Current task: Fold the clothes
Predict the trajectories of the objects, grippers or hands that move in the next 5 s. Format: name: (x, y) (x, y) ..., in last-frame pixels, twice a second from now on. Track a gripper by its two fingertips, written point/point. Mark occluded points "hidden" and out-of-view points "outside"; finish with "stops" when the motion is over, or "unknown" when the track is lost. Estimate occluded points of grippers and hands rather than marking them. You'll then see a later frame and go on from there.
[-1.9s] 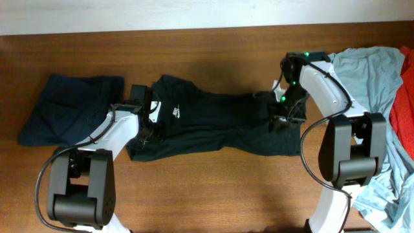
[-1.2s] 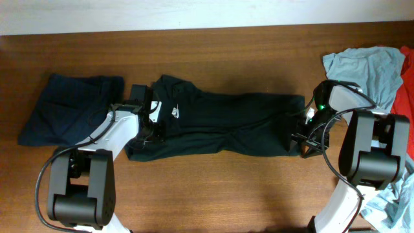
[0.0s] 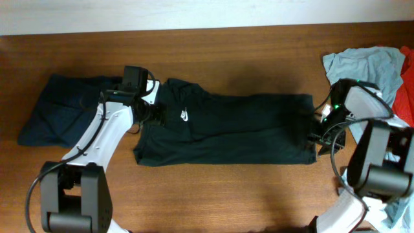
robot's left gripper: (143, 114)/(164, 116) (152, 120)/(159, 121) (137, 111)/(154, 114) (152, 131)/(160, 132) (150, 122)/(159, 123) (134, 118)/(151, 120) (139, 111)/(163, 113) (184, 83)/(202, 93) (186, 83)/(198, 90) (190, 87)/(195, 90) (193, 87)/(193, 87)
robot's right gripper: (305, 148)/(318, 154) (304, 142)/(319, 149) (302, 142)/(317, 149) (283, 139)/(296, 145) (279, 147)/(292, 152) (281, 148)/(294, 154) (285, 117)/(304, 123) (290, 106)/(311, 112) (290, 109)/(311, 115) (290, 111)/(311, 116) (292, 112)/(312, 117)

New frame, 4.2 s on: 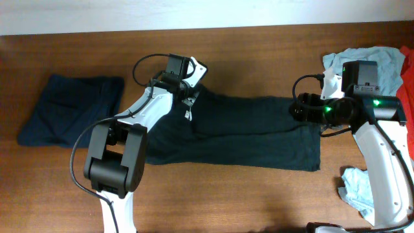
robot's left gripper: (188, 85)/(196, 90) (193, 93)/(193, 93) (192, 83)/(192, 83) (190, 105)/(190, 105) (193, 112)/(193, 112) (188, 118)/(189, 118) (173, 104)/(186, 110) (168, 109)/(179, 112) (175, 117)/(175, 117) (183, 116)/(183, 116) (177, 128)/(177, 128)

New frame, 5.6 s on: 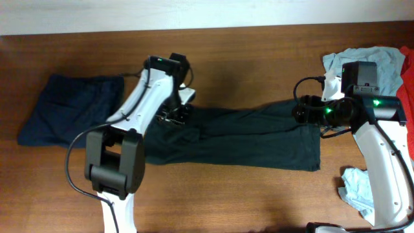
robot's left gripper: (173, 126)/(182, 129) (198, 136)/(205, 142) (193, 126)/(200, 132) (194, 130)/(194, 130) (193, 129)/(193, 129) (194, 125)/(207, 136) (185, 140)/(197, 147) (185, 143)/(193, 148) (181, 137)/(192, 145) (183, 143)/(183, 143) (190, 138)/(190, 138)

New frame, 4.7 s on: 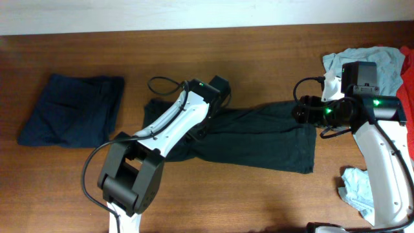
robot's left gripper: (185, 133)/(185, 133) (192, 141)/(192, 141) (187, 135)/(198, 147) (173, 122)/(190, 130) (167, 116)/(185, 123) (167, 116)/(185, 123) (167, 118)/(185, 125) (166, 118)/(185, 126) (166, 119)/(185, 126) (189, 131)/(205, 142) (193, 140)/(193, 140)
robot's right gripper: (293, 112)/(313, 117) (293, 112)/(313, 117) (293, 112)/(314, 117) (290, 102)/(308, 108) (304, 100)/(319, 106) (301, 103)/(305, 104) (307, 109)/(307, 110) (311, 128)/(311, 128) (316, 138)/(317, 139) stops

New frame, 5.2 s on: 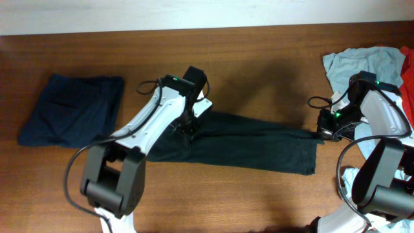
robot's left gripper: (188, 133)/(188, 133) (175, 132)/(175, 132) (171, 136)/(171, 136) stops
robot's right gripper: (316, 137)/(318, 138) (316, 137)/(319, 138) (312, 137)/(323, 142) (299, 148)/(310, 153) (294, 160)/(308, 168) (301, 157)/(301, 157) (292, 152)/(309, 162) (302, 156)/(305, 159) (316, 128)/(316, 128) (319, 125)/(319, 125) (317, 135)/(331, 139)

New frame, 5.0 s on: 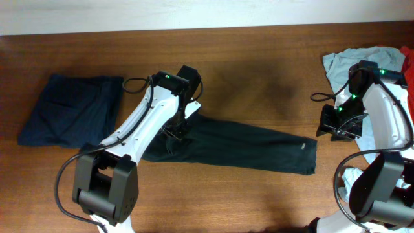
robot's left gripper: (170, 134)/(172, 135) (163, 128)/(175, 136) (157, 122)/(168, 123) (162, 123)/(165, 123) (162, 122)/(165, 123) (162, 123)/(164, 123) (159, 121)/(170, 123) (153, 111)/(166, 113) (188, 130)/(199, 137) (182, 134)/(190, 141) (188, 124)/(189, 125)
robot's right gripper: (317, 135)/(331, 139) (314, 134)/(330, 139) (310, 135)/(326, 141) (309, 140)/(323, 147) (301, 147)/(308, 151) (311, 140)/(311, 140) (312, 124)/(317, 127) (304, 114)/(319, 122) stops

